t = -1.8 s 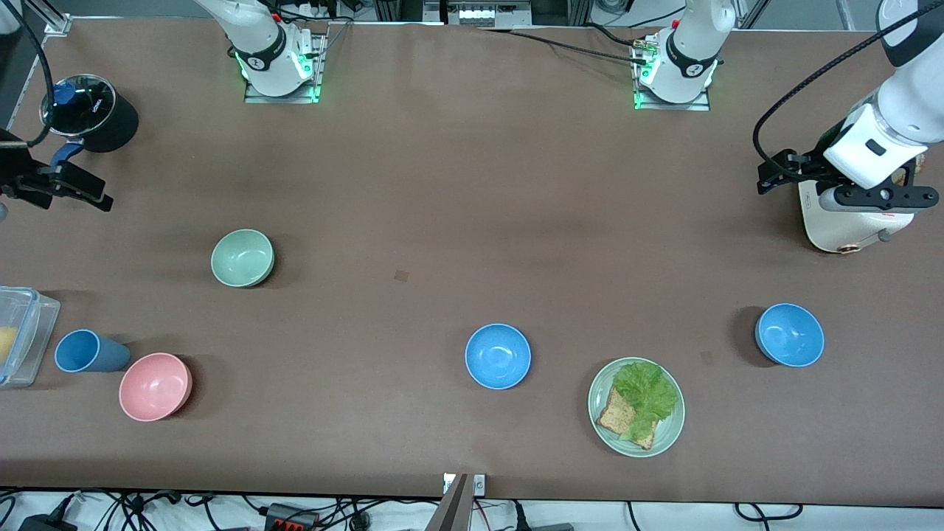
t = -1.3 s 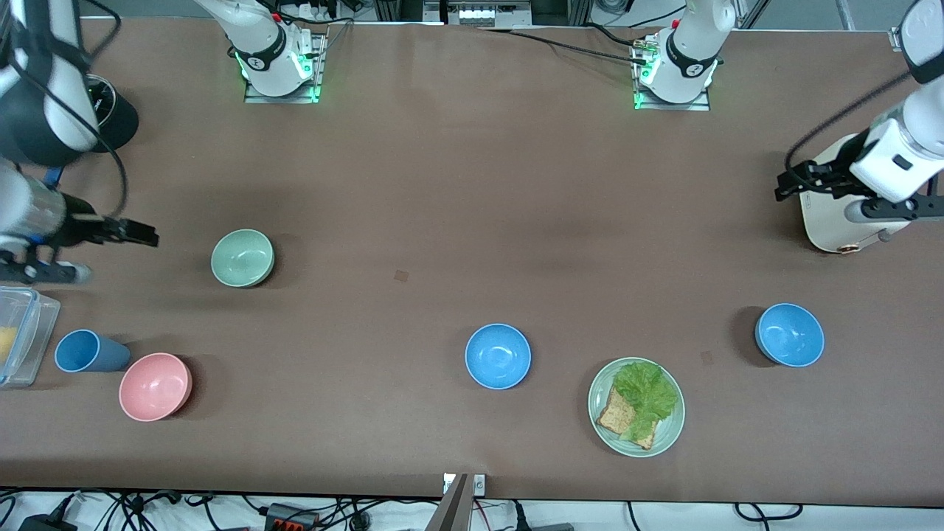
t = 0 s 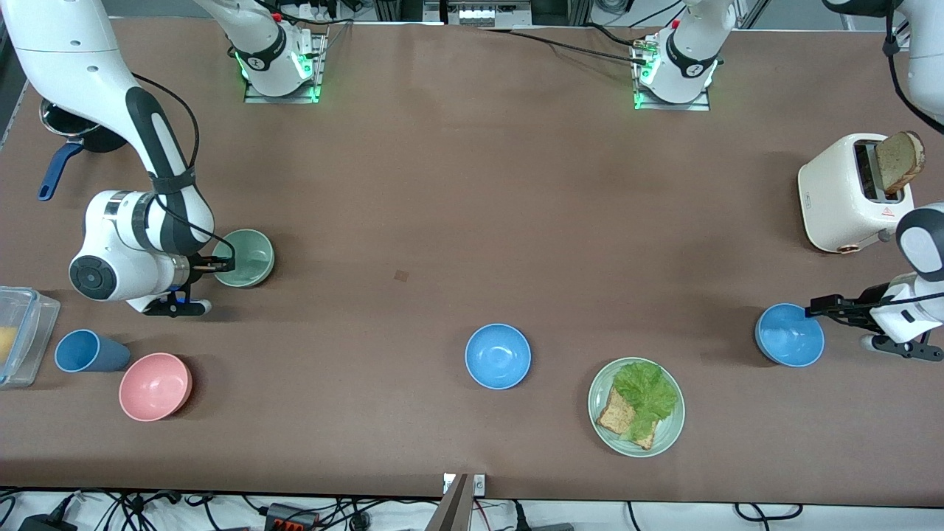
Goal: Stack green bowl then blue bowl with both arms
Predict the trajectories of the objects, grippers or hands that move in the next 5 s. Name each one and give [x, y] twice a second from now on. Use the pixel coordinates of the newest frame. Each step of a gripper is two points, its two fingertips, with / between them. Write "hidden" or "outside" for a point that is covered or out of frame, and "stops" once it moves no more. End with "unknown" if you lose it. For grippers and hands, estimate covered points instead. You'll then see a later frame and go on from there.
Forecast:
green bowl: [242, 258] [282, 258] [322, 258] [389, 255] [479, 249] [487, 251] stops
blue bowl: [789, 335] [789, 335] [789, 335] [783, 325] [772, 309] [771, 281] [706, 272] [606, 263] [523, 242] [493, 237] [488, 241]
robot's left gripper: [809, 313]/[848, 321] [803, 322]/[838, 332] [805, 326]/[829, 332] [810, 330]/[814, 331] [797, 322]/[799, 322] [795, 297]/[796, 298] [735, 284]/[736, 285] [634, 263]/[636, 263] [537, 239]/[538, 239] [520, 231]/[522, 230] [513, 236]/[515, 236]
robot's right gripper: [203, 261]/[230, 262] [221, 261]/[224, 261] [258, 269]/[260, 269] [384, 253]/[386, 253] [450, 250]/[453, 250] [452, 250]/[466, 250] [368, 255]/[414, 259] [236, 279]/[287, 283] [126, 280]/[178, 291] [43, 258]/[101, 265] [20, 243]/[80, 248]

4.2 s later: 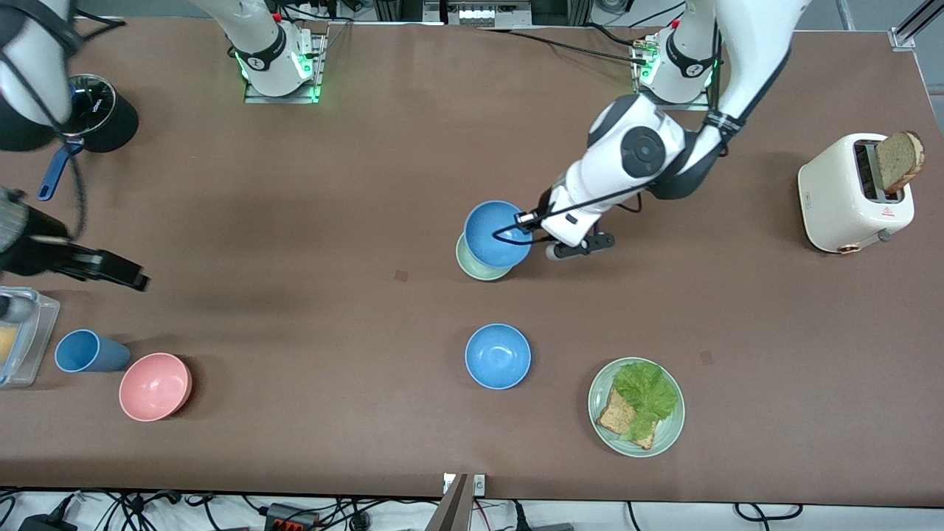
robot's left gripper: [524, 230]/[525, 230] [522, 234]/[523, 234] [513, 239]/[515, 238] [517, 243]/[519, 243] [509, 251]/[525, 246] [550, 271]/[570, 266] [638, 284]/[664, 287] [702, 285]/[729, 297] [781, 243]/[814, 250] [777, 220]/[832, 231] [762, 216]/[816, 221]
robot's right gripper: [88, 274]/[141, 284] [31, 250]/[90, 256] [27, 238]/[87, 243] [48, 212]/[105, 216] [54, 204]/[112, 207] [54, 195]/[112, 198] [51, 192]/[110, 196] stops

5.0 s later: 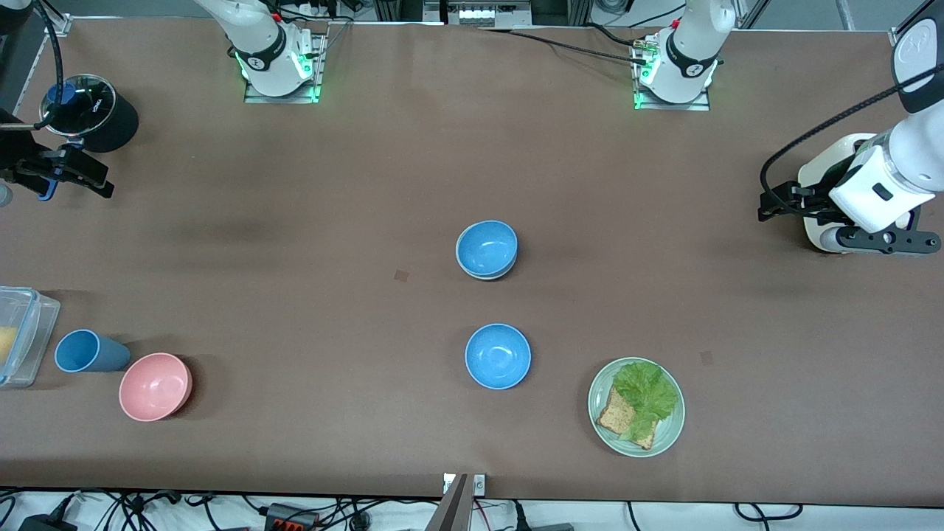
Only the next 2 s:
robot's left gripper: [761, 216]/[815, 220] [753, 211]/[807, 215] [754, 205]/[808, 199] [751, 196]/[806, 191] [765, 201]/[821, 201]

